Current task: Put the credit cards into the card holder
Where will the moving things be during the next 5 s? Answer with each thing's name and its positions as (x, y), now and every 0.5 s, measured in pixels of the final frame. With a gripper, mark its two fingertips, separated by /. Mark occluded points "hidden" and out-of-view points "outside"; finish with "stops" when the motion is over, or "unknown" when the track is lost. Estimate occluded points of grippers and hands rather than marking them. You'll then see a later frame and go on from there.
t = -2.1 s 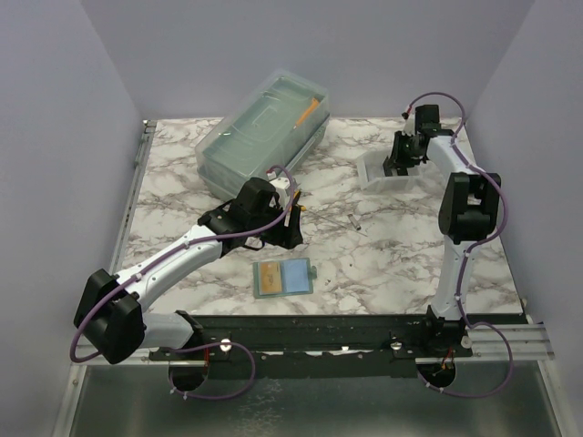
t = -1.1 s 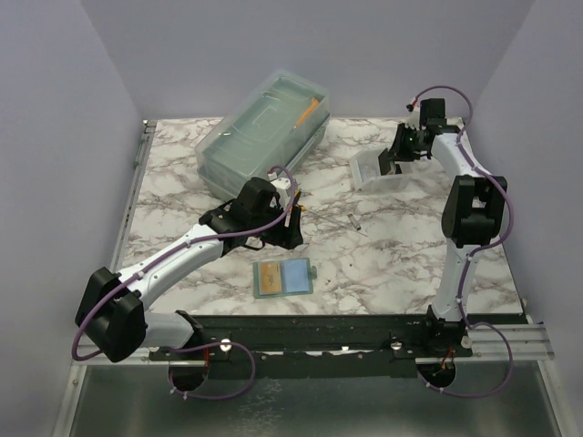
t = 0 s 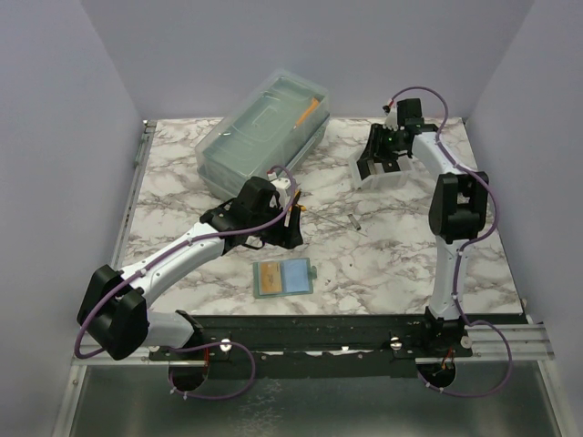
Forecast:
small white plastic tray: (380, 169) (380, 169) (380, 169) (380, 169) (380, 169) (379, 169) (374, 169) (371, 169) stops
robot's right gripper: (360, 160)/(371, 162) (357, 161)/(368, 164) (353, 166)/(366, 169) (353, 166)/(362, 169) (351, 166)/(362, 170) (351, 167)/(360, 170) (351, 168)/(356, 170) (349, 166)/(355, 169) (351, 167)/(352, 167) (353, 164)/(354, 164) (349, 162)/(362, 167)

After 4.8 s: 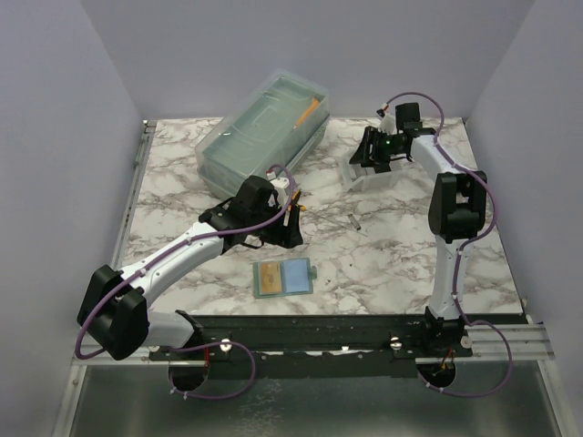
small white plastic tray: (368, 170) (367, 170) (356, 169) stops
gold credit card: hidden hidden hidden (355, 165) (357, 163) (359, 159) (356, 161) (352, 165) (355, 160) (348, 164) (294, 215)
black credit card: (381, 167) (380, 167) (370, 167) (370, 167) (369, 167) (367, 167) (366, 168) (366, 168) (366, 168) (366, 168) hidden
robot's left gripper: (283, 235)/(302, 241) (283, 235)/(302, 241) (284, 235)/(302, 241) (283, 235)/(302, 241) (283, 235)/(302, 241) (284, 235)/(302, 241) (284, 235)/(302, 242) (284, 236)/(302, 242) (284, 236)/(302, 242) (279, 228)/(297, 231) (271, 236)/(283, 230)
robot's right gripper: (350, 163)/(361, 166) (347, 168)/(359, 173) (351, 171)/(352, 171) (350, 165)/(354, 167) (352, 166)/(352, 166) (355, 160)/(355, 160) (355, 162)/(355, 162) (348, 166)/(349, 166) (353, 163)/(353, 163) (358, 147)/(358, 147) (295, 219)/(295, 219)

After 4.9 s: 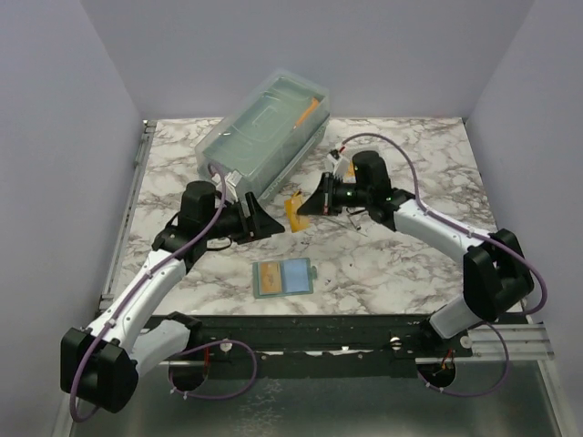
gold credit card: (296, 212) (281, 231) (281, 234) (268, 245) (270, 261) (275, 270) (281, 273) (284, 277) (285, 275) (287, 270) (287, 269)
robot's left gripper: (271, 233)/(284, 227) (277, 248)/(282, 240) (277, 240)/(277, 240) (266, 250)/(266, 250) (272, 270)/(272, 270) (275, 275)/(275, 275) (281, 279)/(281, 279) (283, 283)/(283, 283) (283, 281)/(283, 281) (286, 274)/(286, 274) (286, 275)/(286, 275)
robot's right gripper: (299, 211)/(299, 211) (283, 229)/(283, 229) (285, 235)/(285, 235) (283, 264)/(302, 262) (305, 274)/(327, 270) (310, 269)/(327, 267) stops

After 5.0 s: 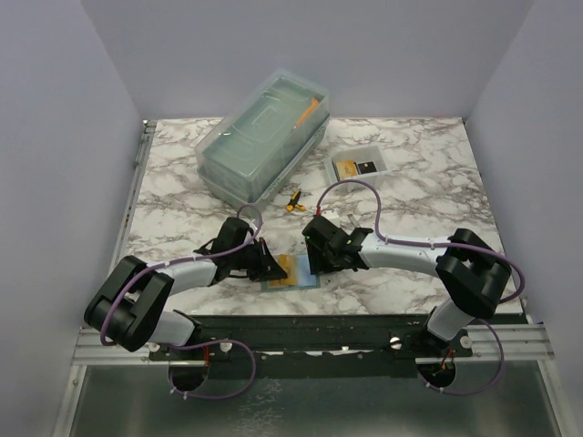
gold credit card: (287, 269) (293, 269) (296, 271) (297, 271) stops
robot's left gripper: (286, 275)/(286, 275) (292, 276)/(292, 276) (286, 277)/(295, 273) (289, 275)/(297, 272) (293, 276)/(304, 273) (288, 273)/(300, 269) (293, 268)/(304, 265) (294, 265)/(305, 262) (290, 267)/(303, 263) (289, 267)/(302, 263) (293, 268)/(295, 268)

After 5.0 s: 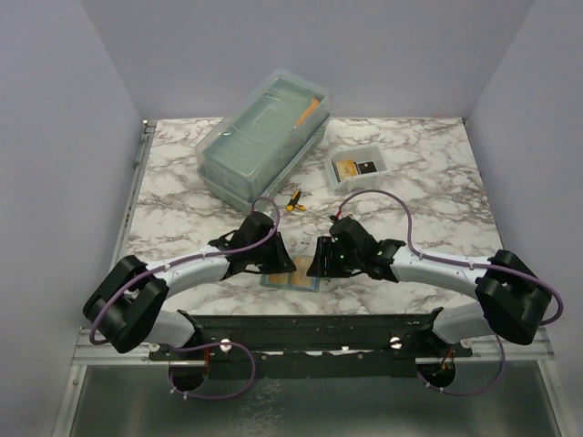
green and blue card holder: (291, 272) (291, 272) (291, 272) (291, 272) (291, 272) (292, 272) (297, 270) (301, 268) stops
gold credit card: (302, 272) (302, 272) (301, 272) (300, 271) (294, 271) (283, 272) (289, 271) (293, 270) stops
robot's left gripper: (293, 268)/(295, 268) (292, 272)/(293, 272) (292, 272)/(293, 272) (293, 272)/(293, 272) (284, 267)/(288, 266) (243, 239)/(254, 235) (239, 241)/(258, 236) (248, 236)/(268, 233) (260, 223)/(281, 227) stops
robot's right gripper: (309, 272)/(322, 273) (303, 273)/(315, 275) (302, 274)/(313, 276) (298, 275)/(308, 277) (288, 272)/(299, 274) (264, 264)/(275, 264) (291, 282)/(304, 282) (305, 240)/(325, 239) (339, 146)/(364, 149) (338, 163)/(350, 164) (336, 170)/(345, 170)

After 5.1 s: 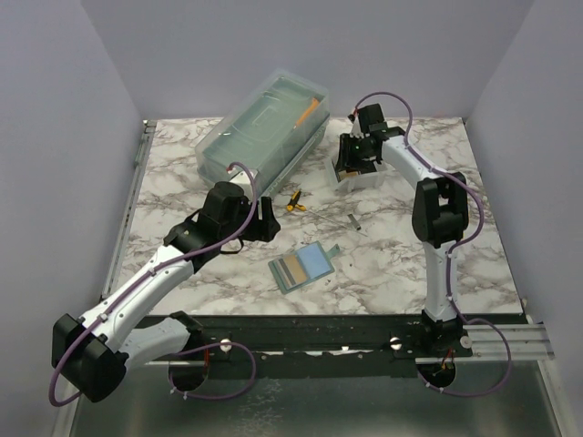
black credit card: (366, 168) (366, 168) (366, 168) (353, 189) (332, 224) (314, 253) (313, 260) (313, 265) (312, 266) (309, 266) (305, 261)
robot's left gripper: (259, 224)/(280, 227) (260, 223)/(280, 227) (261, 224)/(280, 227) (262, 226)/(282, 229) (270, 257)/(287, 254) (270, 277)/(289, 271) (271, 275)/(286, 269) (270, 268)/(282, 263) stops
robot's right gripper: (336, 171)/(345, 172) (332, 171)/(340, 172) (334, 171)/(335, 171) (342, 160)/(342, 160) (341, 177)/(341, 177) (321, 250)/(321, 250) (319, 254)/(319, 254) (319, 260)/(319, 260) (318, 258)/(318, 258) (316, 262)/(316, 262) (311, 256)/(311, 256)

